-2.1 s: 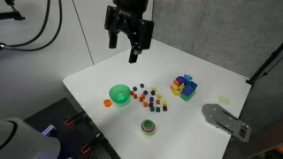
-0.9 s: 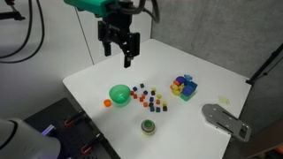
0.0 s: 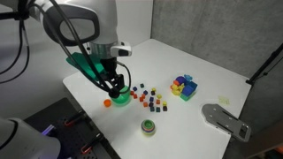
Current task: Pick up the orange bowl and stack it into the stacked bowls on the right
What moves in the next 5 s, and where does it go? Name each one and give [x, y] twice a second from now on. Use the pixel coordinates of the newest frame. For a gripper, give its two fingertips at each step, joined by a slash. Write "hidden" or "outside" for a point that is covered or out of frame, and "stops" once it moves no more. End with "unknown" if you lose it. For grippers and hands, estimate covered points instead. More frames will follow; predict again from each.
small orange bowl: [107, 103] [107, 103] [107, 103] [107, 103] [107, 103] [107, 103] [108, 103] [108, 104] [108, 104] [110, 105] [113, 105]
gripper: [116, 95]/[102, 85] [115, 97]/[103, 89] [114, 99]/[103, 91] [114, 100]/[104, 93] [114, 105]/[104, 98] [114, 109]/[105, 102] [113, 109]/[104, 102] [114, 110]/[105, 103] [114, 109]/[105, 103] [115, 109]/[108, 105] [113, 108]/[112, 107]

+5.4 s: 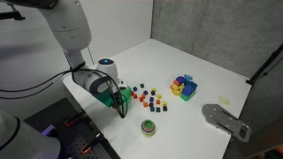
small orange bowl: [115, 106] [125, 107] [137, 109] [146, 116] hidden hidden hidden hidden hidden [149, 125] [149, 125]
gripper: [117, 107]/[116, 107] [127, 109]/[126, 108] [141, 111]/[140, 110] [150, 119]/[150, 118] [153, 128]/[152, 126] [152, 128]/[151, 127] [151, 127]/[150, 126] [150, 128]/[149, 125] [153, 131]/[147, 119] [150, 126]/[142, 113] [146, 106]/[137, 97]

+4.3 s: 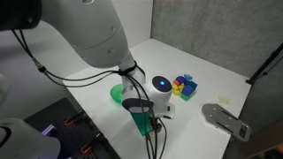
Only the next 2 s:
gripper: [153, 130]/[145, 116] [148, 116]/[139, 104] [143, 98]/[134, 89] [138, 88]/[126, 79] [131, 79]/[116, 71]

